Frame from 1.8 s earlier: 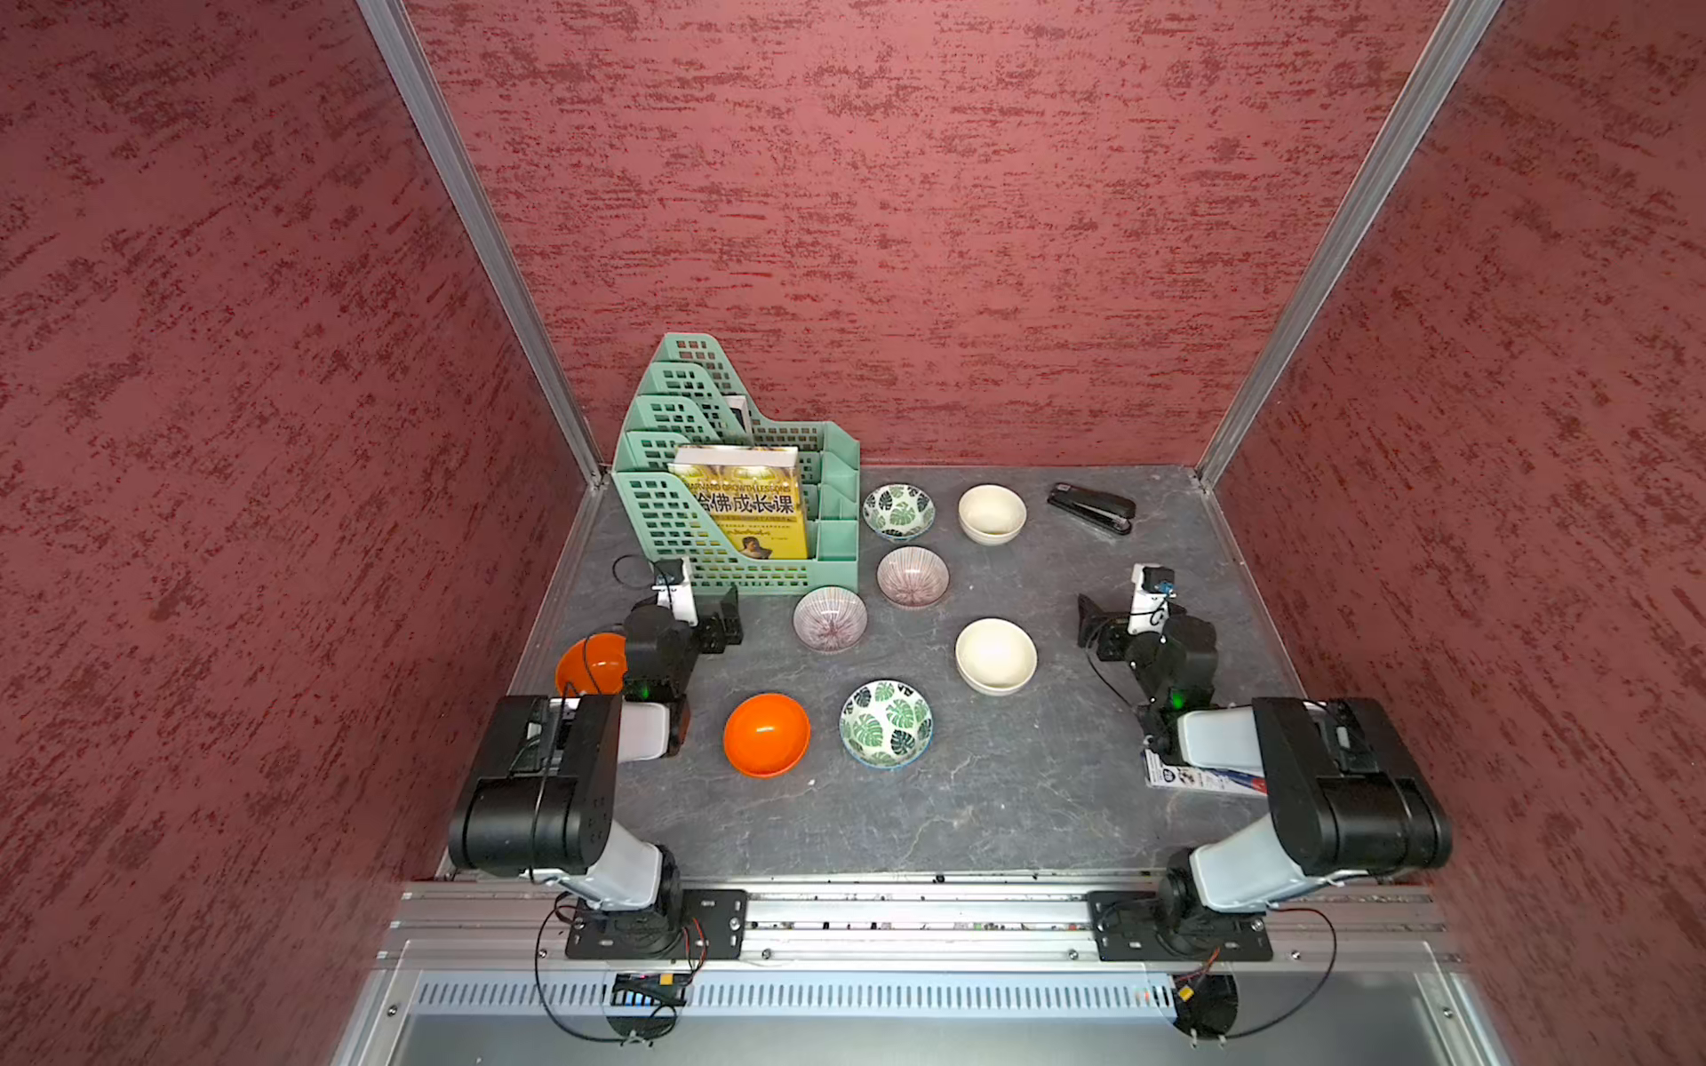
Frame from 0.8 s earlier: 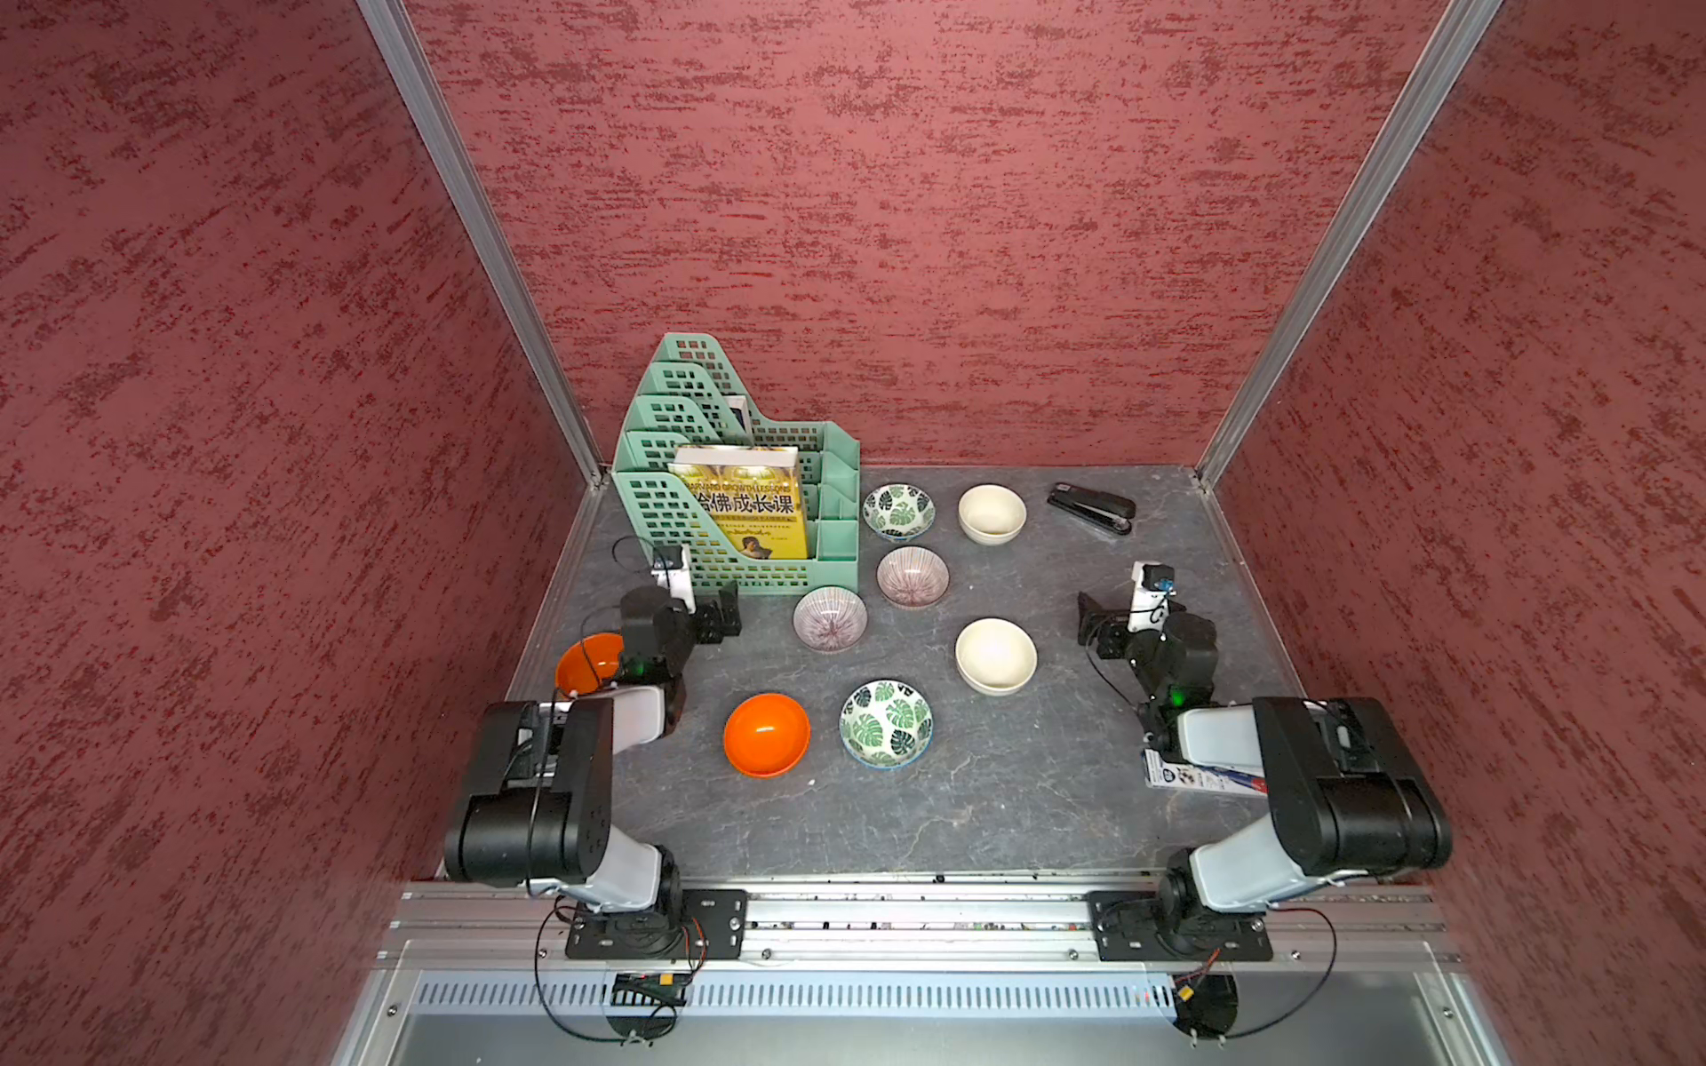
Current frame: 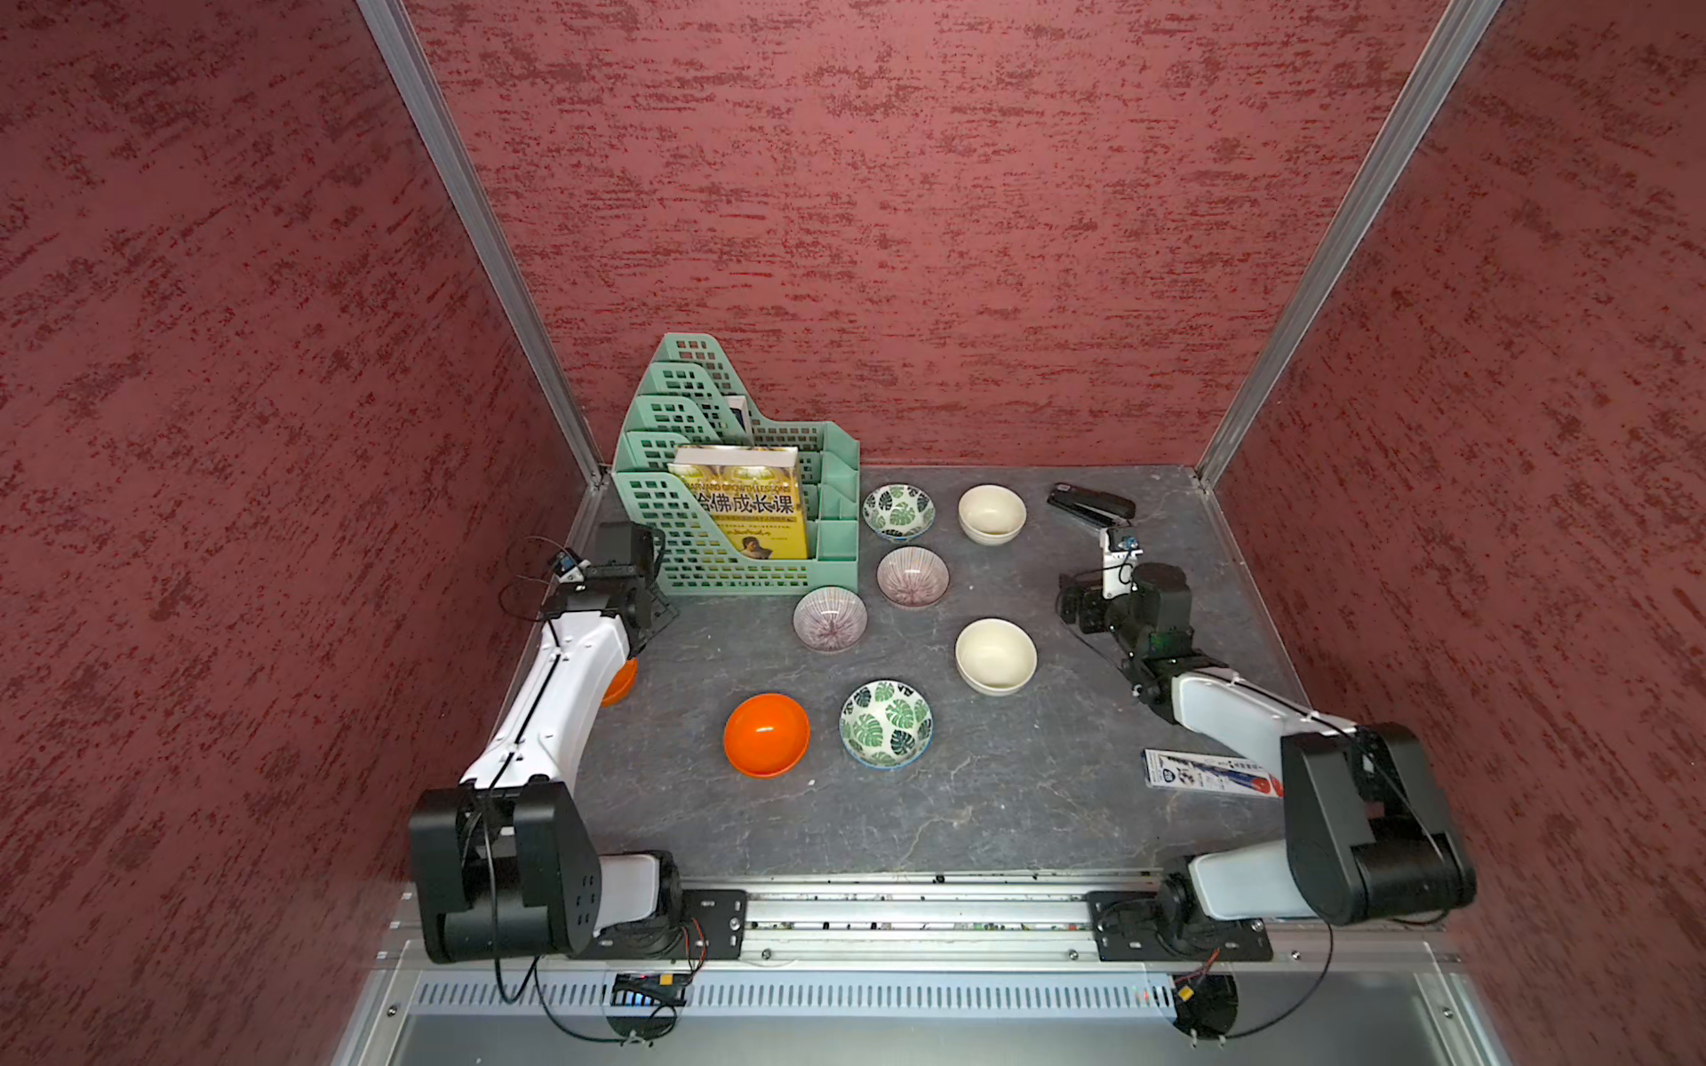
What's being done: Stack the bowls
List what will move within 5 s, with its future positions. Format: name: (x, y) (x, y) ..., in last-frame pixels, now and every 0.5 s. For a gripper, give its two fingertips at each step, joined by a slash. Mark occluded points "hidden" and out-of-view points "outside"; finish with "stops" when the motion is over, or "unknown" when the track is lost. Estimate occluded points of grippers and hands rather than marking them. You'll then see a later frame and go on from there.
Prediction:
orange bowl: (597, 666) (597, 666) (597, 666) (593, 670) (660, 645) (730, 674) (757, 713) (764, 723) stops
robot's left gripper: (600, 652)/(647, 614) (613, 654)/(642, 630) (623, 653)/(641, 639) (628, 654)/(631, 651) (678, 616)/(679, 615) (786, 696)/(787, 696) (802, 716)/(804, 717) (807, 721)/(809, 721) (800, 730)/(811, 731) (770, 672)/(841, 675) (687, 596)/(758, 585)
robot's right gripper: (1061, 578)/(1124, 571) (1048, 564)/(1112, 555) (1046, 567)/(1110, 557) (1045, 565)/(1109, 555) (1042, 564)/(1105, 553) (1041, 571)/(1103, 560) (1041, 572)/(1103, 563) (1042, 571)/(1104, 563) (1042, 571)/(1104, 563) (1022, 557)/(1081, 547) (863, 598)/(910, 574)

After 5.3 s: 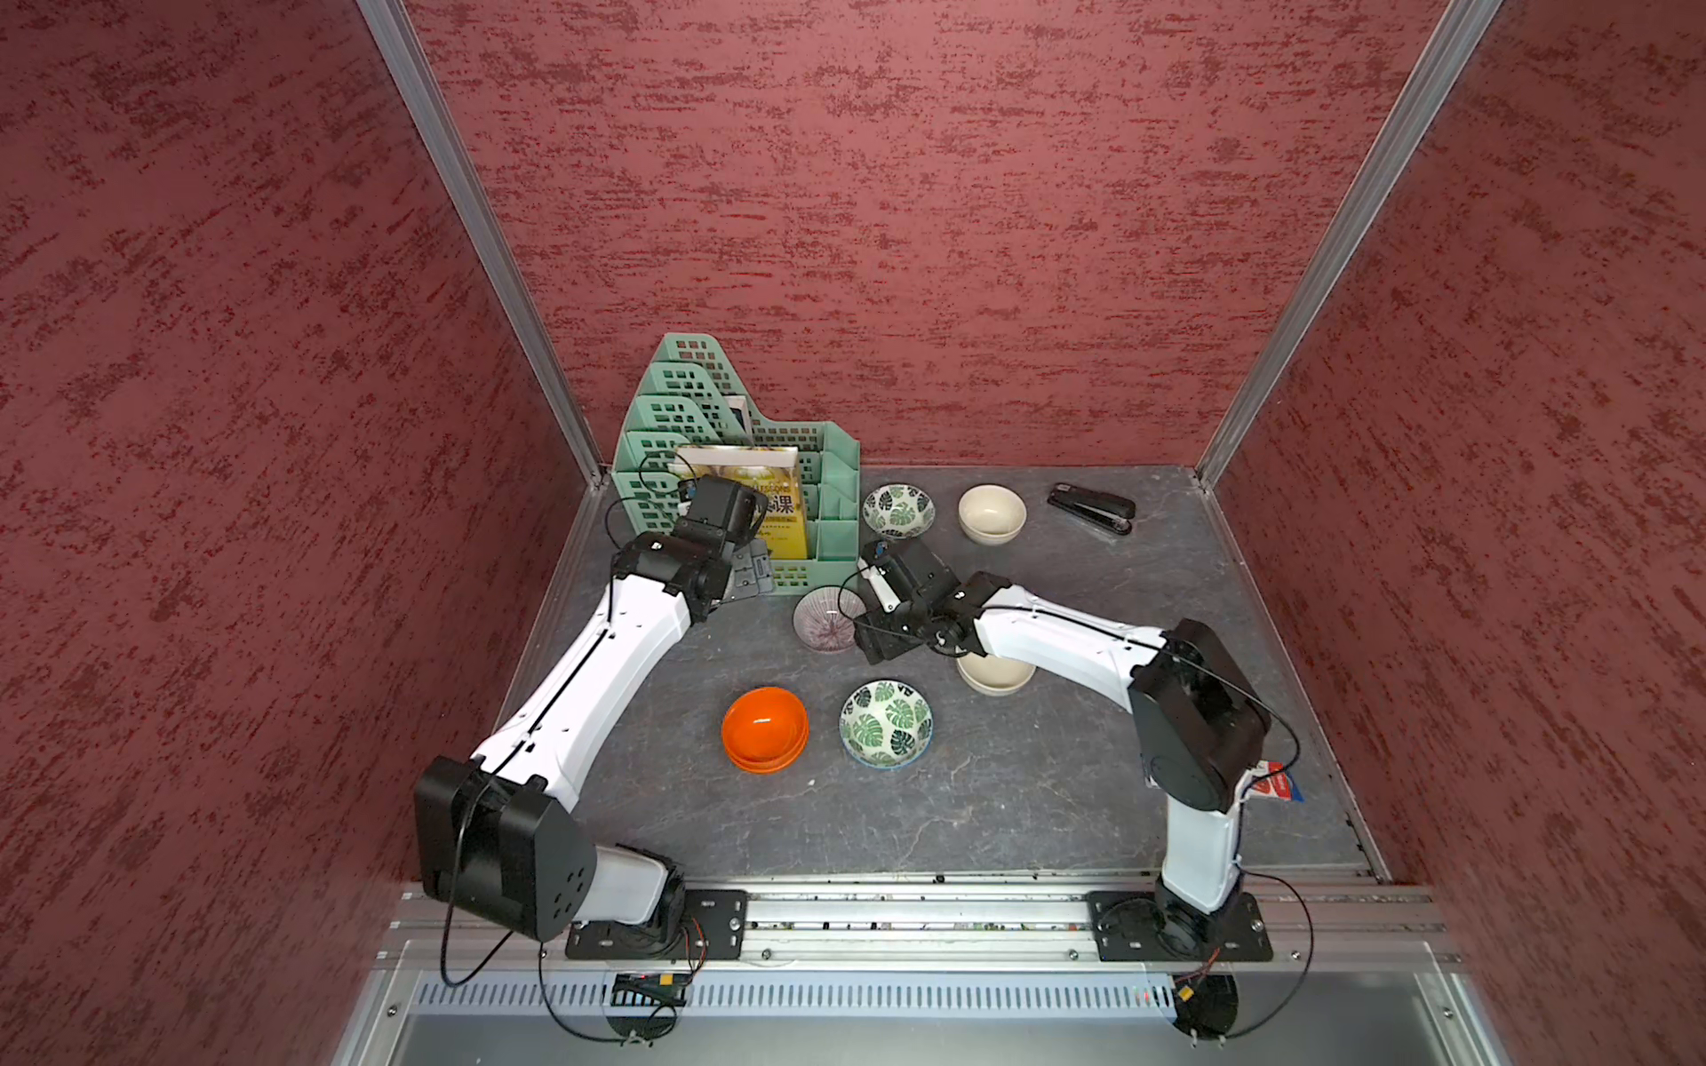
pink patterned bowl: (829, 618) (829, 618) (829, 618) (824, 626) (888, 546) (905, 560) (910, 562) stops
robot's right gripper: (860, 637)/(902, 618) (842, 615)/(877, 604) (853, 620)/(872, 614) (857, 612)/(862, 611) (918, 541)/(922, 541) (942, 554)/(946, 555) (938, 552)/(942, 552) (943, 565)/(947, 565) stops

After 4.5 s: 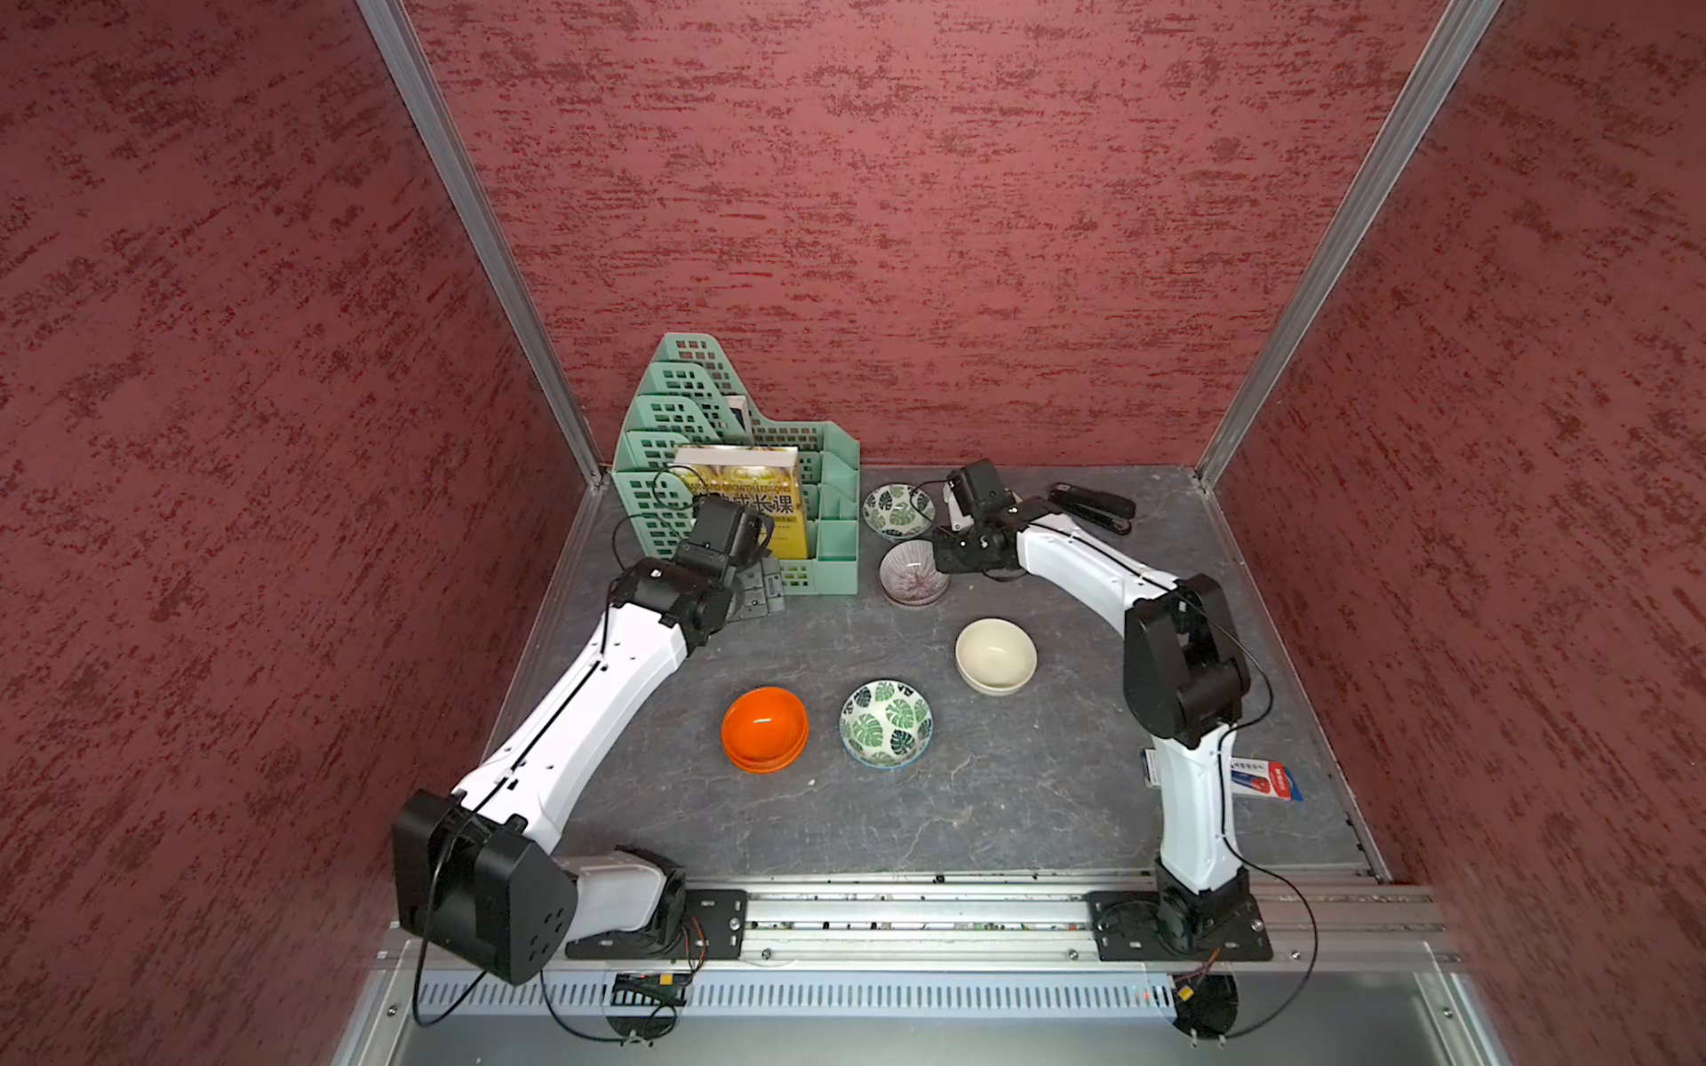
cream bowl: (992, 512) (992, 512) (992, 512) (992, 512) (992, 512) (996, 520) (1001, 547) (1004, 596) (1004, 640) stops
robot's left gripper: (697, 595)/(767, 585) (697, 595)/(767, 585) (696, 595)/(766, 583) (708, 596)/(778, 588) (716, 590)/(786, 584) (716, 590)/(786, 585) (723, 589)/(792, 584) (751, 592)/(819, 592) (753, 585)/(821, 584) stops
robot's right gripper: (942, 556)/(957, 555) (951, 561)/(954, 560) (941, 558)/(963, 558) (1019, 507)/(1046, 517) (1020, 513)/(1043, 526) (1022, 521)/(1026, 523) (1046, 547)/(1050, 549) (1036, 609)/(1041, 609) (1036, 647)/(1042, 647) (1024, 639)/(1039, 638) (1022, 597)/(1053, 597)

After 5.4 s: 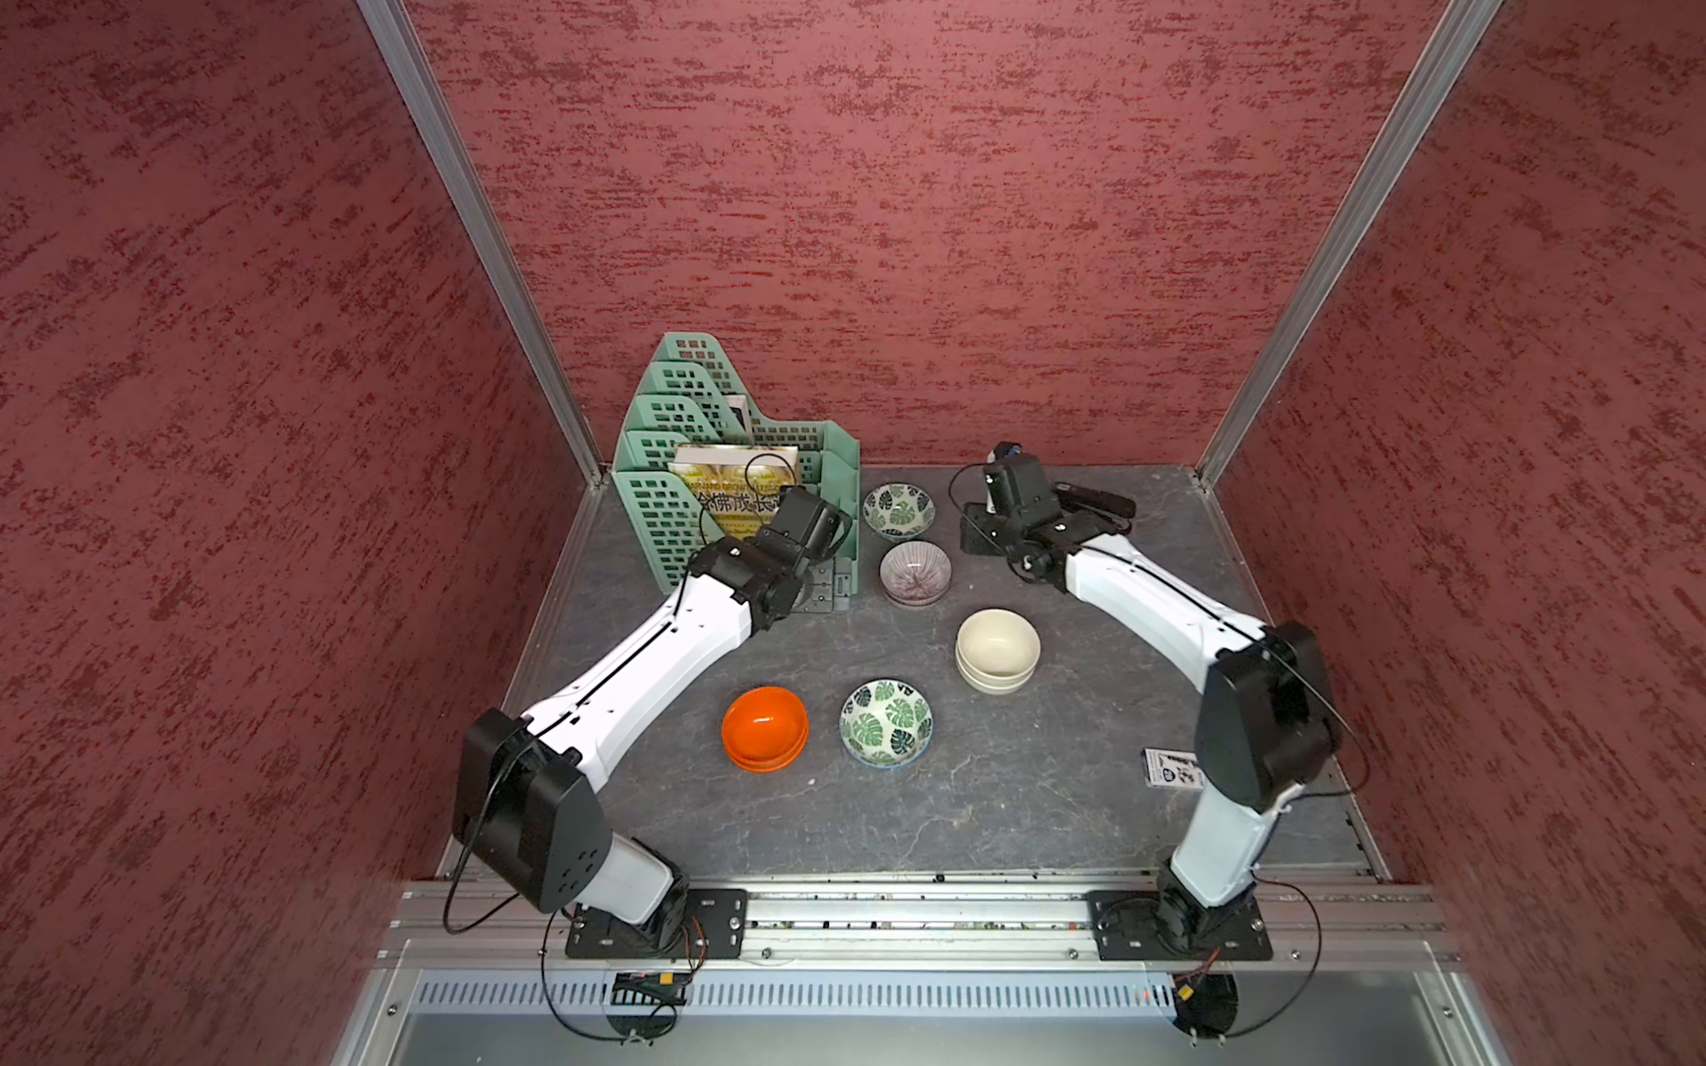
green leaf-patterned bowl: (898, 509) (898, 509) (898, 509) (898, 509) (909, 503) (922, 496) (944, 493) (923, 619) (888, 704) (885, 720) (885, 720)
robot's left gripper: (768, 582)/(836, 584) (763, 590)/(832, 591) (757, 588)/(826, 589) (751, 587)/(820, 587) (750, 586)/(819, 587) (749, 586)/(817, 586) (740, 584)/(808, 582) (730, 583)/(798, 578) (728, 588)/(796, 582) (719, 589)/(788, 581) (719, 600)/(788, 594)
robot's right gripper: (965, 523)/(995, 525) (930, 507)/(959, 511) (931, 507)/(957, 515) (921, 508)/(943, 517) (931, 507)/(935, 509) (952, 507)/(955, 508) (979, 489)/(983, 490) (960, 603)/(964, 603) (913, 674)/(916, 673) (906, 698)/(909, 696) (897, 696)/(918, 685)

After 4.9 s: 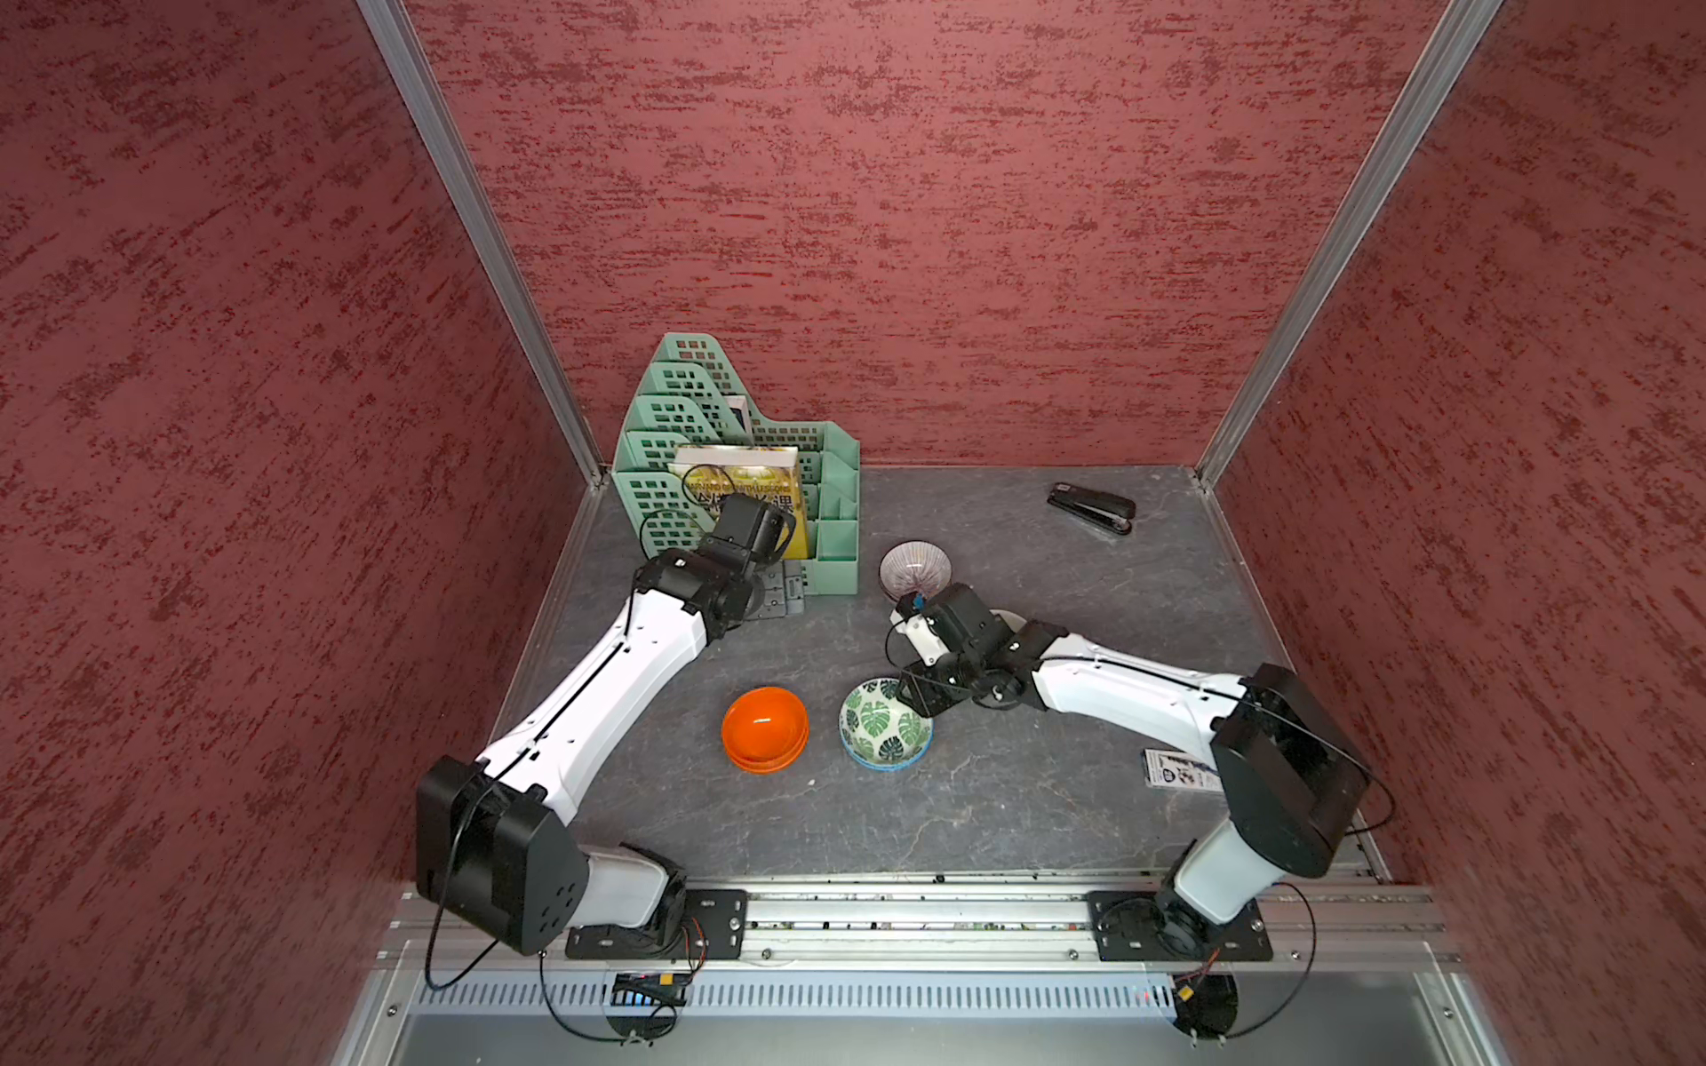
orange bowl: (765, 725) (765, 725) (765, 725) (765, 725) (770, 722) (768, 685) (770, 664) stops
orange bowl: (765, 733) (765, 733) (765, 733) (765, 733) (770, 730) (768, 693) (770, 669) stops
robot's left gripper: (719, 595)/(788, 588) (702, 671)/(770, 660) (701, 760)/(763, 735) (718, 760)/(758, 740) (737, 752)/(752, 745) (736, 717)/(748, 710) (737, 692)/(756, 681) (705, 651)/(765, 620) (699, 629)/(770, 611) (691, 630)/(762, 612) (679, 629)/(751, 610)
robot's right gripper: (897, 697)/(916, 687) (897, 659)/(923, 644) (890, 643)/(916, 627) (894, 644)/(919, 628) (894, 643)/(919, 627) (893, 644)/(917, 629) (891, 662)/(917, 646) (907, 690)/(937, 677) (914, 717)/(946, 709) (903, 707)/(922, 703) (890, 692)/(899, 690)

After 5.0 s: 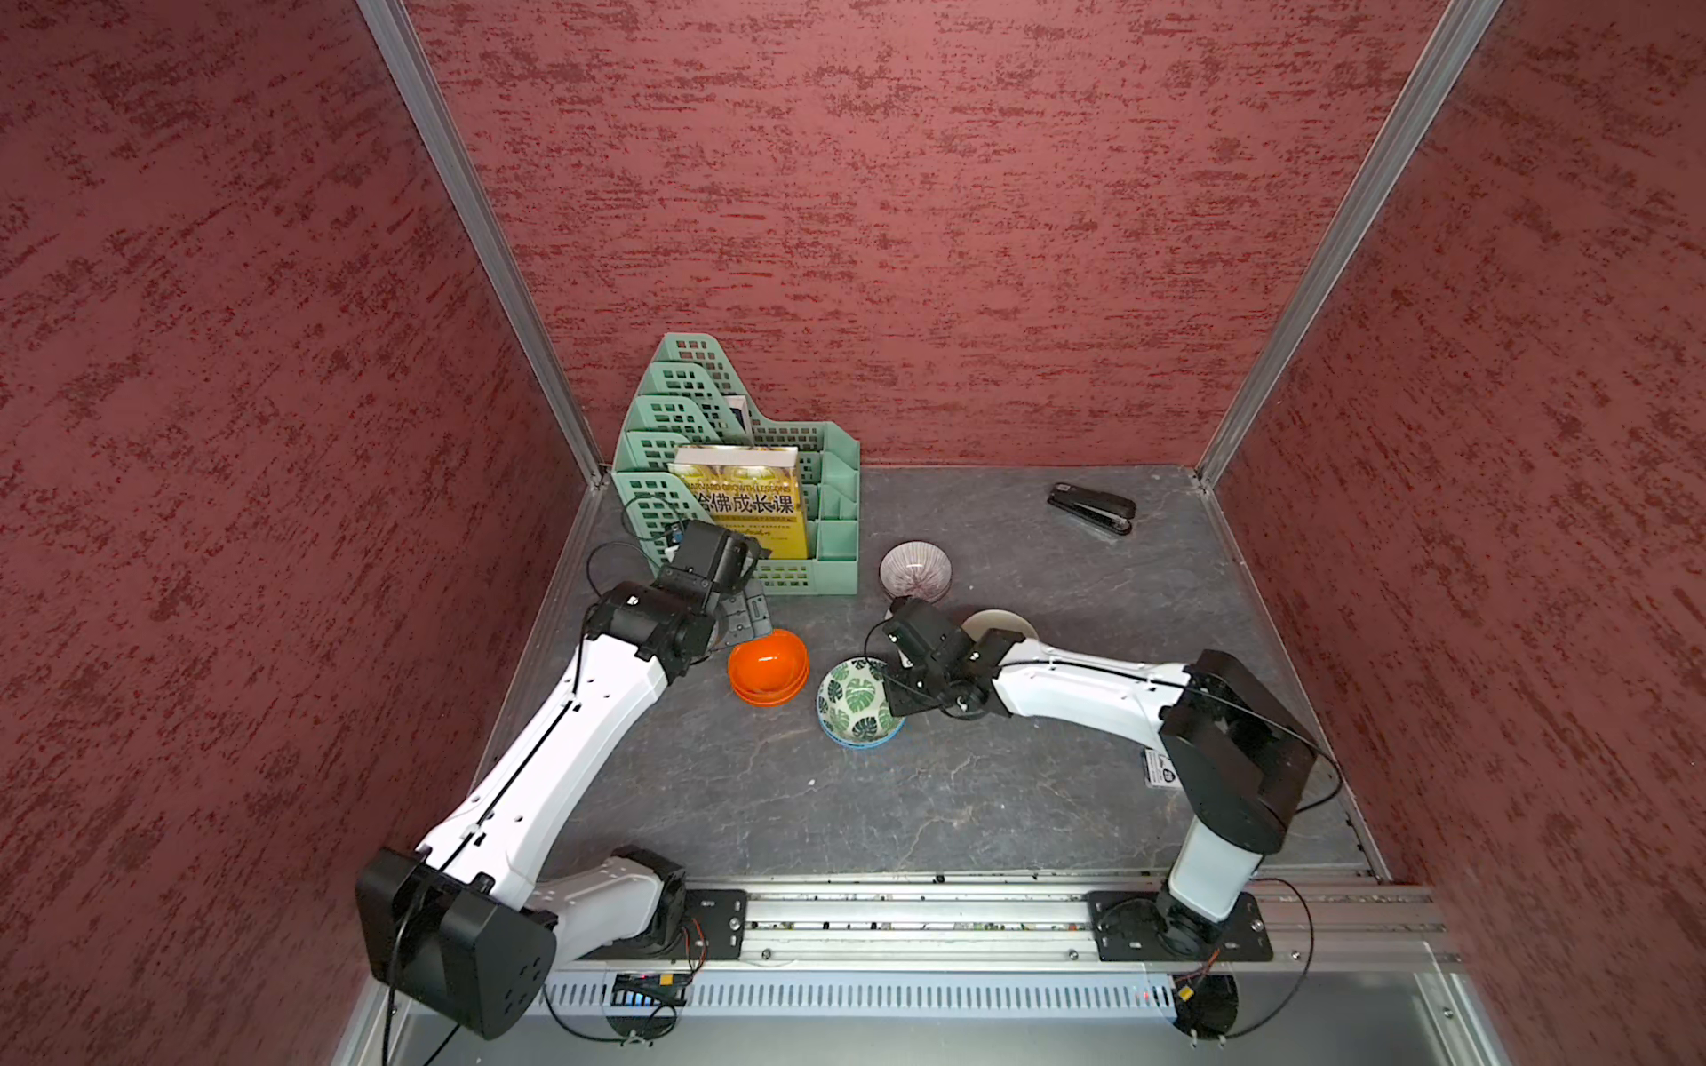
cream bowl: (997, 645) (997, 645) (997, 645) (997, 645) (997, 645) (997, 645) (997, 645) (996, 644) (989, 642) (957, 661) (955, 666)
cream bowl: hidden hidden (994, 656) (994, 656) (994, 656) (994, 656) (994, 656) (993, 655) (986, 653) (957, 674) (955, 677)
green leaf-patterned bowl: (861, 698) (863, 676) stops
green leaf-patterned bowl: (861, 704) (863, 681) stops
robot's left gripper: (679, 629)/(751, 610) (672, 633)/(743, 613) (670, 634)/(742, 613) (672, 636)/(743, 615) (670, 638)/(742, 617) (679, 634)/(750, 616) (713, 621)/(784, 609) (710, 619)/(782, 607) stops
robot's right gripper: (890, 692)/(899, 690) (891, 662)/(898, 661) (893, 661)/(901, 659) (890, 664)/(900, 662) (881, 659)/(898, 656) (913, 612)/(948, 609) (1024, 624)/(1062, 630) (1009, 646)/(1041, 650) (1006, 645)/(1020, 646) (979, 663)/(991, 663) (970, 661)/(991, 660)

